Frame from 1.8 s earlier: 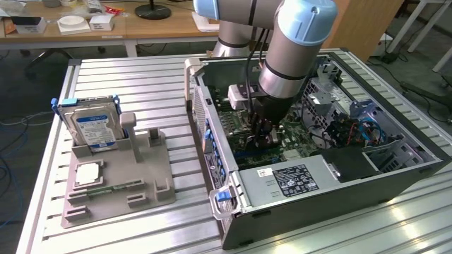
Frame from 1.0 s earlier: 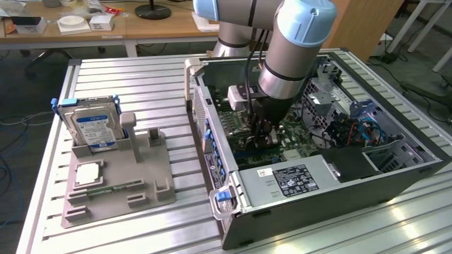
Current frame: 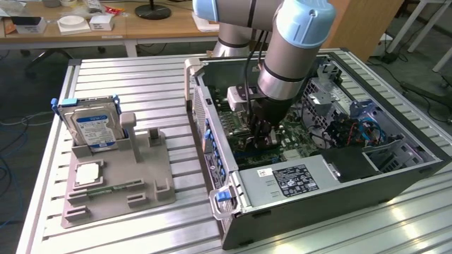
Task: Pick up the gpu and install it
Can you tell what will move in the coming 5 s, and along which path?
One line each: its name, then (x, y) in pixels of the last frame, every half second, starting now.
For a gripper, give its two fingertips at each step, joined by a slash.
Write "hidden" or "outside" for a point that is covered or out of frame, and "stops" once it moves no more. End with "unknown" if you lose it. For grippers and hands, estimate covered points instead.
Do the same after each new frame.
gripper: (252, 145)/(254, 151) (252, 145)/(254, 151) (251, 147)/(253, 152) (250, 147)/(252, 152) (250, 147)/(252, 152) (250, 146)/(252, 153) (250, 144)/(253, 152) (251, 141)/(254, 149) (253, 137)/(256, 145) (254, 133)/(258, 141) (255, 130)/(259, 138)

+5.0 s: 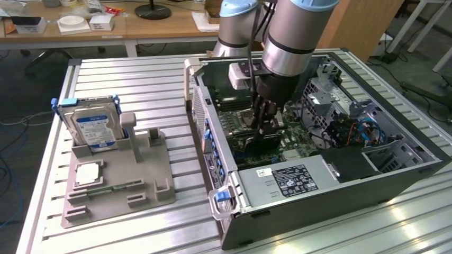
gripper: (255, 130)/(259, 138) (256, 131)/(258, 136) (257, 134)/(257, 134) (250, 134)/(250, 135) (244, 135)/(244, 135) (238, 135)/(238, 135) (232, 134)/(232, 134) (227, 132)/(227, 132) (226, 132)/(226, 132) (225, 133)/(225, 133) (223, 135)/(224, 135)

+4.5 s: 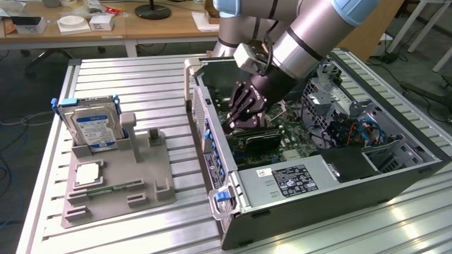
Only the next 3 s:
gripper: (225, 133)/(225, 133) (223, 135)/(224, 135) (224, 135)/(225, 135) (227, 134)/(228, 134) (233, 135)/(233, 135) (239, 135)/(239, 135) (245, 135)/(245, 135)

